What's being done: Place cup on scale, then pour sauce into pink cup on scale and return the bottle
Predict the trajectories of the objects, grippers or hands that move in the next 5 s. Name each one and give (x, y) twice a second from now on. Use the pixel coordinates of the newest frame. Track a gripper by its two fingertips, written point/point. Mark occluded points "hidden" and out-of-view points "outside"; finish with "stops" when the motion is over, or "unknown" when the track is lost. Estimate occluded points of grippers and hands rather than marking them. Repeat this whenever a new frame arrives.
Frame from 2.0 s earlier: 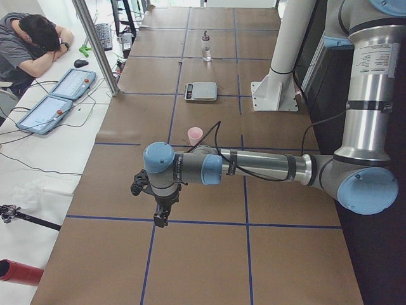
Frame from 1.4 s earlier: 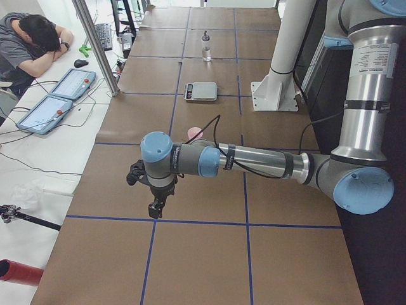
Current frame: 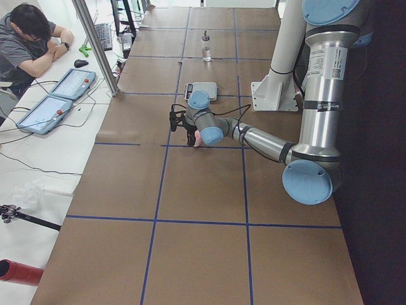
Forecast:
pink cup: (195, 137) (194, 137) (194, 135) (193, 131) (192, 126) (190, 92) (196, 81) (201, 78) (204, 82) stops
robot's left gripper: (189, 144)/(187, 128) (196, 147)/(194, 132) (199, 148)/(197, 134) (198, 144)/(197, 138) (194, 129)/(194, 129) (192, 95)/(192, 95) (202, 80)/(202, 80) (204, 81)/(204, 80) (208, 85)/(207, 85) (209, 87)/(207, 83) (210, 83)/(206, 73)

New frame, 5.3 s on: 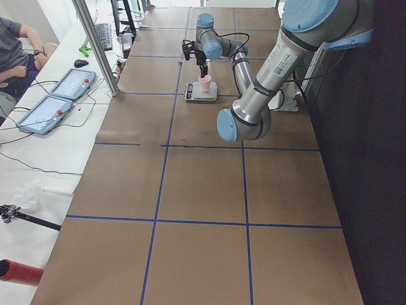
robot's left gripper: (203, 78)/(199, 66) (186, 80)/(184, 67) (166, 86)/(168, 74) (146, 115)/(157, 104) (133, 143)/(148, 132) (131, 149)/(146, 138) stops
robot's right gripper: (208, 1)/outside (214, 17)/(215, 12) (218, 34)/(220, 27) (217, 39)/(220, 32) (214, 44)/(217, 37) (212, 49)/(216, 42) (211, 53)/(214, 45) (210, 55)/(213, 46) (209, 54)/(212, 46) (206, 55)/(209, 47) (205, 55)/(208, 46)

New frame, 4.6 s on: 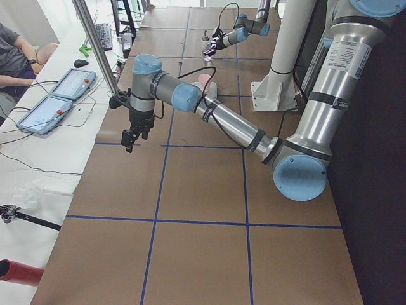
clear glass sauce bottle: (206, 48) (205, 46) (204, 44) (200, 41) (195, 37) (195, 38) (196, 41) (197, 44) (196, 48) (196, 53) (195, 53)
robot's left gripper: (130, 152)/(144, 140) (130, 152)/(144, 140) (130, 152)/(144, 140) (130, 151)/(144, 139) (135, 161)/(149, 147) (152, 192)/(165, 174) (152, 206)/(165, 187) (152, 222)/(165, 202) (155, 226)/(167, 205) stops
robot's right gripper: (205, 55)/(209, 47) (204, 54)/(208, 46) (202, 50)/(204, 44) (199, 45)/(200, 39) (193, 45)/(194, 37) (191, 44)/(189, 35) (194, 49)/(190, 39) (196, 52)/(192, 42) (195, 56)/(190, 46) stops

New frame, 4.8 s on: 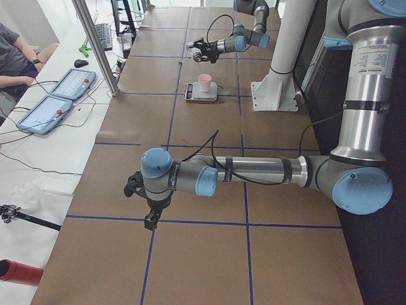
clear glass sauce bottle: (195, 53) (195, 54) (195, 54) (195, 53) (195, 52) (196, 53) (197, 54) (197, 55) (198, 49) (199, 43) (200, 42)
robot's left gripper: (155, 226)/(167, 205) (154, 225)/(166, 205) (154, 224)/(166, 204) (153, 223)/(165, 203) (152, 221)/(165, 201) (152, 219)/(165, 199) (151, 218)/(164, 198) (151, 217)/(164, 197) (149, 213)/(163, 194) stops
robot's right gripper: (193, 57)/(189, 49) (193, 58)/(190, 50) (193, 57)/(190, 50) (192, 54)/(190, 48) (192, 54)/(190, 48) (193, 56)/(191, 49) (194, 60)/(192, 51) (195, 63)/(192, 53) (191, 56)/(188, 47) (196, 50)/(192, 43) (202, 49)/(198, 44)

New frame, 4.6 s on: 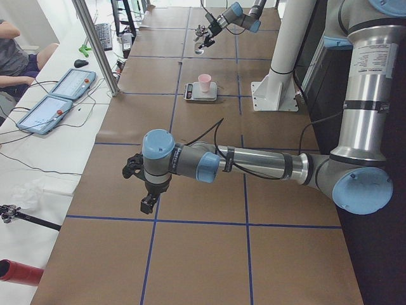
robot's left gripper: (150, 211)/(164, 191) (150, 210)/(163, 191) (149, 208)/(163, 189) (149, 206)/(163, 187) (149, 205)/(162, 186) stops

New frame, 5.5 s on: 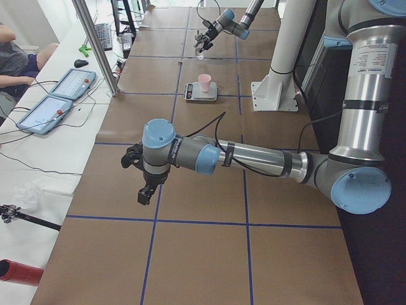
robot's right gripper: (200, 53)/(196, 49) (200, 54)/(196, 50) (201, 55)/(196, 50) (202, 54)/(196, 48) (203, 54)/(197, 48) (205, 52)/(199, 46) (210, 49)/(205, 43) (218, 43)/(211, 38) (220, 38)/(213, 34) (219, 33)/(214, 28) (214, 26)/(212, 21)

